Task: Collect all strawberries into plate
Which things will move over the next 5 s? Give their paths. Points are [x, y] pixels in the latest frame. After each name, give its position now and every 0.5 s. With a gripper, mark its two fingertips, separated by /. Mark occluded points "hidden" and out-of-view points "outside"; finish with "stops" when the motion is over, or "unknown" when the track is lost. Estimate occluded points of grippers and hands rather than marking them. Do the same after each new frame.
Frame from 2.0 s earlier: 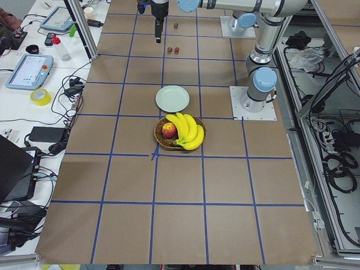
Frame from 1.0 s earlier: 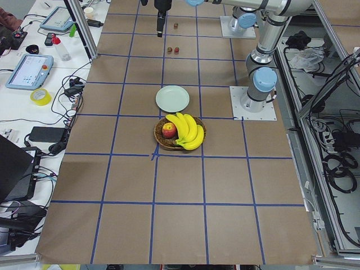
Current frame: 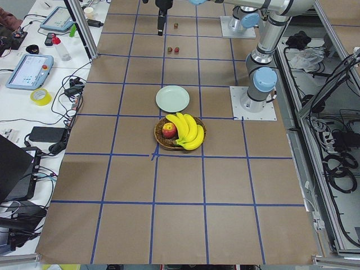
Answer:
red strawberry: [169, 49] [169, 49] [169, 49] [170, 51] [171, 58] [173, 65] [170, 70] [165, 73] stops
robot's right gripper: [166, 15]/[167, 8] [166, 40]/[168, 32] [170, 53]/[171, 45] [171, 54]/[171, 49] [168, 54]/[169, 52] [172, 67]/[172, 64] [176, 71]/[176, 68] [175, 62]/[175, 54] [174, 51]/[175, 43] [177, 52]/[177, 46] [177, 52]/[177, 50]

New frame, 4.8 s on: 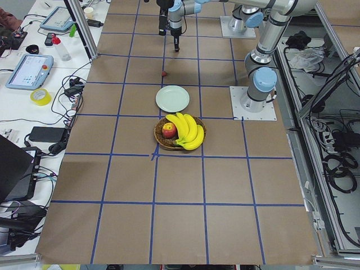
red strawberry: [177, 50] [178, 56] [179, 62] [180, 65] stops
robot's left gripper: [161, 36]/[162, 25] [161, 36]/[162, 25] [161, 37]/[163, 26] [160, 38]/[162, 27] [159, 40]/[162, 28] [158, 46]/[160, 34] [157, 58]/[158, 46] [163, 70]/[161, 60] [165, 77]/[163, 68] [166, 80]/[164, 72] [165, 79]/[164, 73]
robot's right gripper: [177, 53]/[177, 49] [176, 53]/[176, 51] [178, 63]/[179, 61] [177, 65]/[179, 60] [168, 44]/[170, 36] [170, 25]/[171, 18] [177, 27]/[177, 20] [176, 30]/[177, 25] [175, 28]/[175, 25] [174, 36]/[174, 34] [175, 53]/[175, 51]

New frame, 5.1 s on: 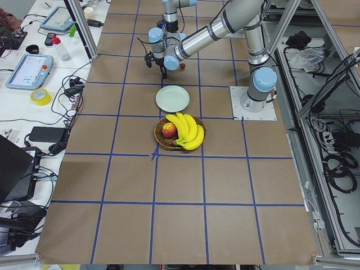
red strawberry: hidden [161, 78] [161, 86] [164, 95] [172, 100] stops
robot's left gripper: [165, 79]/[164, 73] [163, 78]/[163, 75] [160, 90]/[160, 86] [167, 101]/[167, 97] [169, 103]/[170, 96] [168, 87]/[169, 76] [176, 66]/[177, 57] [182, 68]/[183, 59] [183, 71]/[183, 62] [183, 69]/[183, 66] [178, 68]/[178, 65]
robot's right gripper: [175, 55]/[175, 53] [174, 60]/[175, 59] [172, 54]/[173, 49] [163, 30]/[164, 23] [159, 1]/outside outside outside stops

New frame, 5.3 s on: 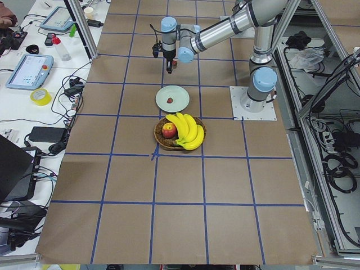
red strawberry: [169, 71] [168, 79] [167, 87] [166, 93] stops
red strawberry: [174, 63] hidden hidden hidden hidden [174, 63] [174, 63] [174, 63] [174, 62] [173, 61] [167, 69]
robot's left gripper: [170, 73]/[171, 70] [167, 90]/[168, 86] [169, 97]/[170, 93] [168, 96]/[169, 86] [165, 78]/[166, 68] [166, 62]/[169, 54] [168, 65]/[172, 58] [173, 66]/[177, 59] [174, 66]/[176, 61] [173, 64]/[175, 61] [165, 65]/[166, 62]

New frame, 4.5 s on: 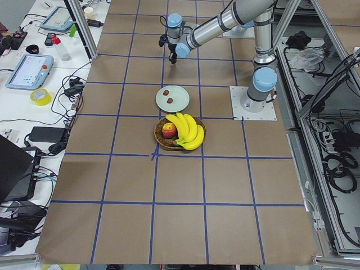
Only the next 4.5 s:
red strawberry: [173, 61] [167, 69] [161, 77] [163, 84] [164, 91] [165, 97] stops
robot's left gripper: [173, 64]/[175, 61] [165, 65]/[166, 62] [163, 82]/[164, 78] [166, 93]/[167, 89] [168, 99]/[169, 95] [167, 100]/[169, 91] [166, 89]/[168, 79] [169, 59]/[170, 50] [169, 42]/[170, 33] [167, 39]/[168, 29]

